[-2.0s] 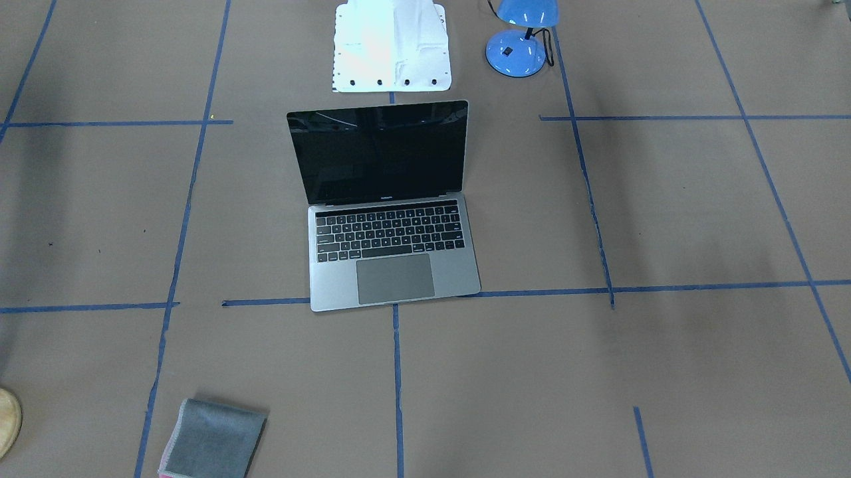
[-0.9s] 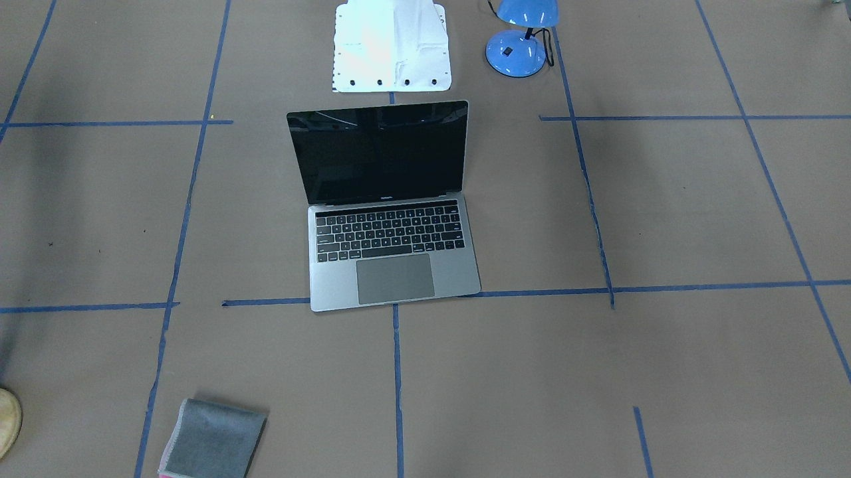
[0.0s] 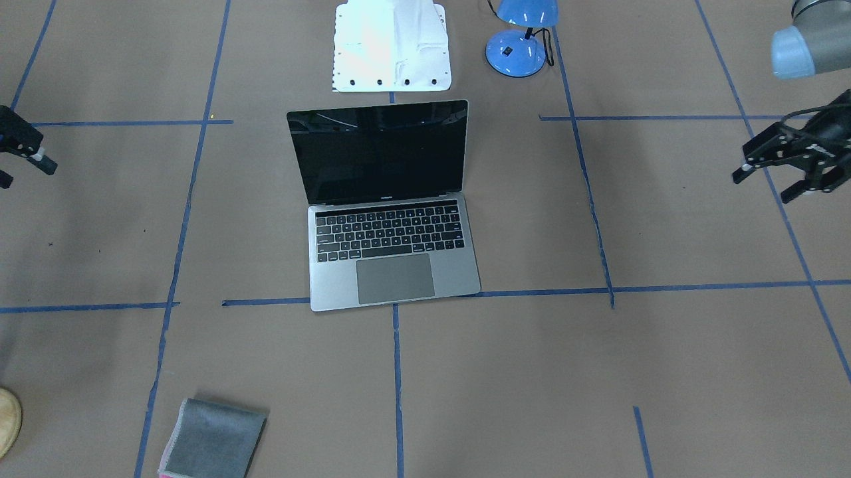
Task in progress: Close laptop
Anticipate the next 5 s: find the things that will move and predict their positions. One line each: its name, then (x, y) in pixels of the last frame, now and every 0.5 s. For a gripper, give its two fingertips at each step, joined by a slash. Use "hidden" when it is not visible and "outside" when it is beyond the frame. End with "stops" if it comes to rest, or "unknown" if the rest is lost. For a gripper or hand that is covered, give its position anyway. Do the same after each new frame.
silver laptop: (386, 204) (386, 204) (386, 204) (386, 204) (386, 204) (386, 204) (386, 210) (387, 217) (389, 230) (391, 244) (392, 250)
robot's left gripper: (754, 199)/(713, 182) (612, 156)/(593, 147) (522, 113)/(521, 112) (465, 95)/(464, 95) (446, 100)/(446, 100) (448, 108)/(447, 108) (454, 117)/(453, 117) (455, 127)/(454, 127) (456, 152)/(455, 151) (457, 177)/(457, 177) (461, 207)/(461, 207)
robot's right gripper: (44, 171)/(3, 185) (121, 143)/(104, 152) (201, 129)/(201, 129) (239, 119)/(239, 119) (266, 116)/(266, 116) (281, 115)/(281, 115) (297, 120)/(297, 120) (289, 136)/(289, 136) (301, 164)/(301, 164) (304, 205)/(304, 205) (305, 242)/(305, 242)

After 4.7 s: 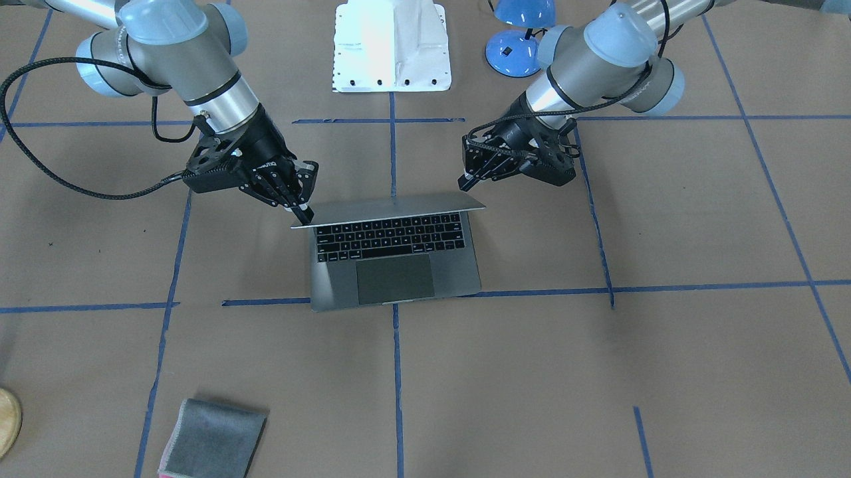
robot's left gripper: (458, 189)/(458, 189) (464, 225)/(464, 225) (465, 263)/(465, 263) (474, 275)/(472, 275) (532, 273)/(505, 275) (680, 245)/(625, 241) outside/(795, 200) outside outside stops
robot's right gripper: (305, 222)/(305, 222) (304, 252)/(304, 252) (304, 284)/(304, 284) (304, 294)/(304, 294) (270, 299)/(228, 294) (122, 285)/(56, 289) outside outside outside outside outside

